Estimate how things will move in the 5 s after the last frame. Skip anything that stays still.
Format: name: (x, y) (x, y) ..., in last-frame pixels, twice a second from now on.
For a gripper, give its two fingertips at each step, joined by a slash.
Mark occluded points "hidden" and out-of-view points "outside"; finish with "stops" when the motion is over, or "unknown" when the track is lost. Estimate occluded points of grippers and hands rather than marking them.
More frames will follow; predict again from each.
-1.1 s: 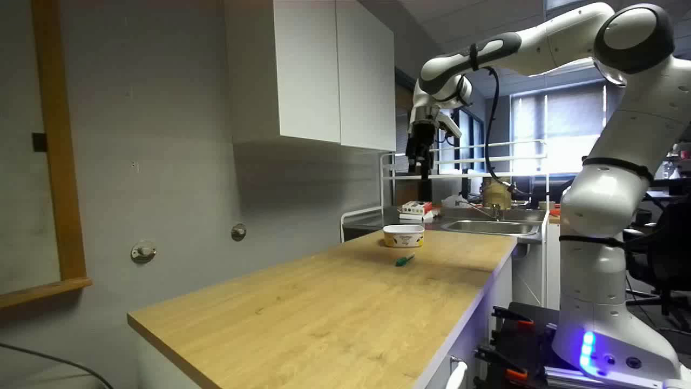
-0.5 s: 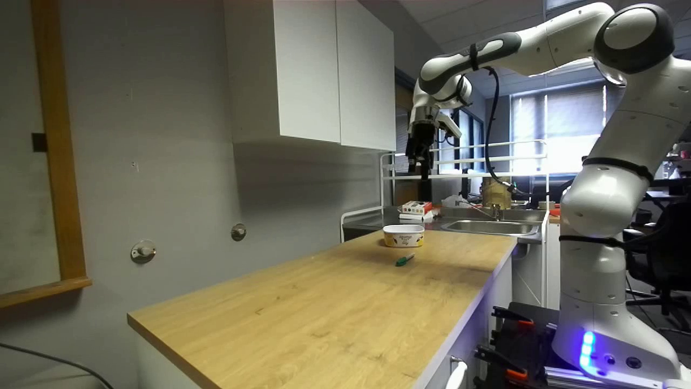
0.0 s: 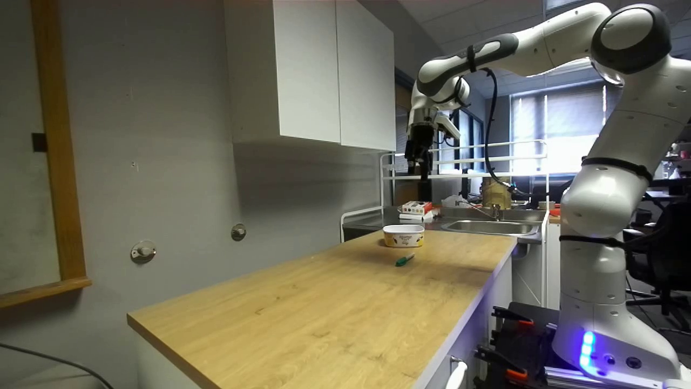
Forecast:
green marker: (405, 260) (405, 260) (405, 260) (405, 260) (405, 260) (405, 260) (404, 260) (402, 257) (398, 239) (399, 209) (401, 194)
gripper: (424, 182)/(411, 175) (417, 199)/(410, 196) (412, 217)/(415, 216) (398, 233)/(408, 234) (393, 247)/(408, 248) (401, 256)/(417, 258) (406, 257)/(414, 258) (407, 256)/(410, 257) (406, 242)/(409, 243) (405, 208)/(405, 209) (412, 188)/(411, 189)

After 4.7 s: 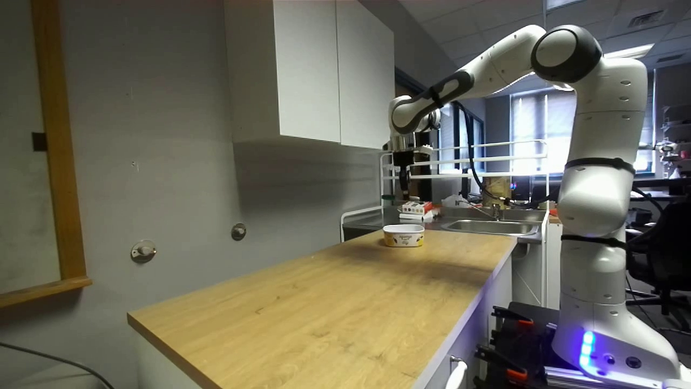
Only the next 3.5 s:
green marker: (399, 198) (401, 191) (398, 203) (393, 219) (398, 225) (402, 230) (403, 231) hidden
gripper: (408, 199)/(407, 200) (411, 189)/(409, 189) (398, 207)/(395, 207) (398, 222)/(395, 222) (403, 227)/(399, 227) (404, 229)/(401, 230) (409, 230)/(400, 231) (411, 222)/(394, 222)

